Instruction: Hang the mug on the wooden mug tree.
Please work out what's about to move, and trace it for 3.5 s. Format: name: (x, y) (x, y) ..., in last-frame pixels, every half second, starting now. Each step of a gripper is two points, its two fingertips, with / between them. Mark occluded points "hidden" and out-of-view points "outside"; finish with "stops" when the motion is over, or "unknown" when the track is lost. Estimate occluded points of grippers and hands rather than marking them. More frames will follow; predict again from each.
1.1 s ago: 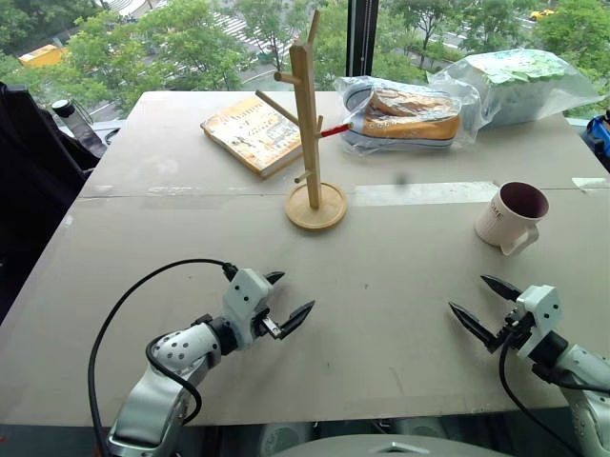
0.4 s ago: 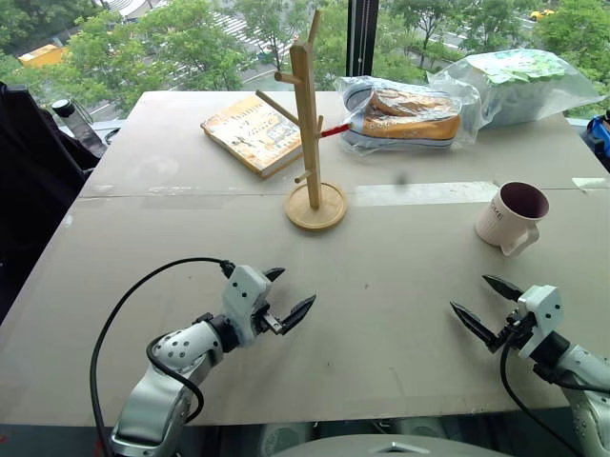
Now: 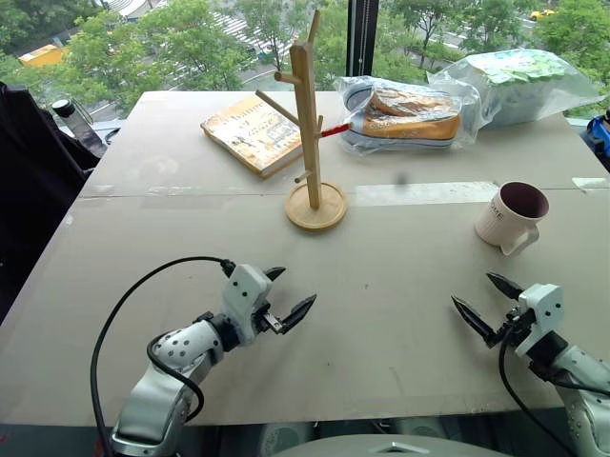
pale pink mug: (511, 217) (511, 217) (511, 217) (492, 225) (465, 213) (405, 176) (349, 147) (338, 174)
left gripper: (286, 268)/(317, 294) (312, 240)/(340, 277) (340, 240)/(362, 287) (336, 231)/(360, 276) (319, 225)/(349, 263) (284, 214)/(326, 239) (251, 208)/(301, 227) (249, 210)/(300, 228)
right gripper: (452, 296)/(486, 273) (479, 260)/(522, 259) (498, 242)/(530, 251) (510, 243)/(520, 238) (488, 216)/(495, 209) (426, 158)/(429, 147) (360, 115)/(362, 106) (341, 141)/(349, 81)

